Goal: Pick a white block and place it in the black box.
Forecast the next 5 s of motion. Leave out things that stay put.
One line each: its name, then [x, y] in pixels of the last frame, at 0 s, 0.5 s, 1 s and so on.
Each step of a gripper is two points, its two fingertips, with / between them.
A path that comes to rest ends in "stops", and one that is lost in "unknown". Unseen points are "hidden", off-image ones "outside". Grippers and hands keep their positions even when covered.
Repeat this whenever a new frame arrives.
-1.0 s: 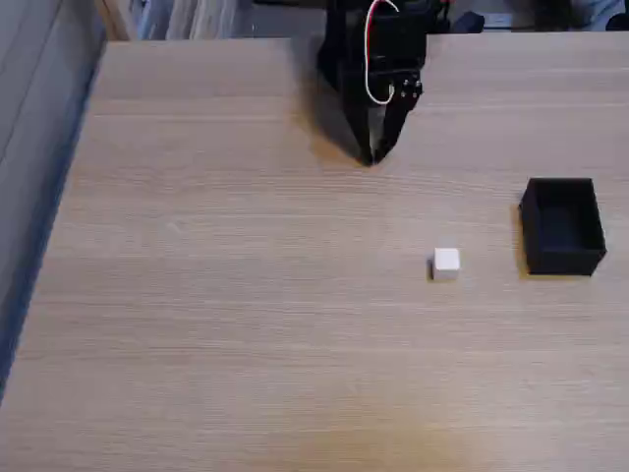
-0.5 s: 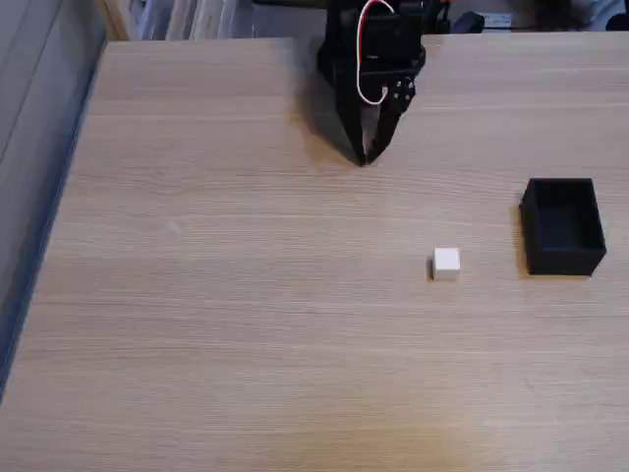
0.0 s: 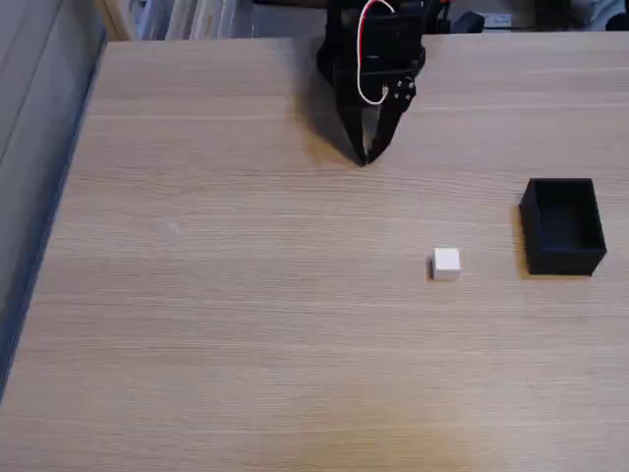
white block: [446, 264] [446, 264] [446, 264] [446, 264] [446, 264] [446, 264] [446, 264] [446, 264] [446, 264] [435, 264] [459, 239]
gripper: [368, 160]/[368, 160] [367, 160]/[367, 160] [367, 161]/[367, 161] [389, 155]/[395, 155] [407, 166]/[451, 161] [417, 199]/[463, 195] [425, 225]/[469, 222] [432, 251]/[477, 249] [426, 268]/[471, 269] [420, 277]/[456, 278] [420, 275]/[437, 275]

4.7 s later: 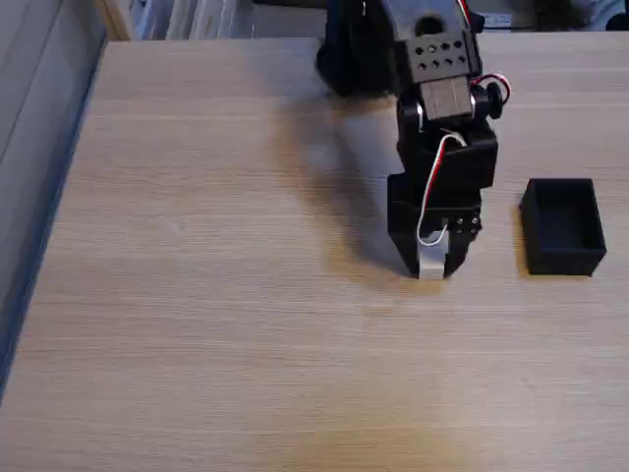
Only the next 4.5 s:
white block: [431, 264] [477, 223] [523, 183] [567, 161] [565, 206] [556, 229] stops
gripper: [420, 277]/[437, 278] [420, 264]/[438, 263] [476, 199]/[494, 193] [561, 179]/[577, 171] [577, 204]/[606, 192] [550, 195]/[550, 195] [465, 178]/[465, 178] [399, 182]/[399, 182] [375, 165]/[375, 165] [374, 160]/[375, 160]

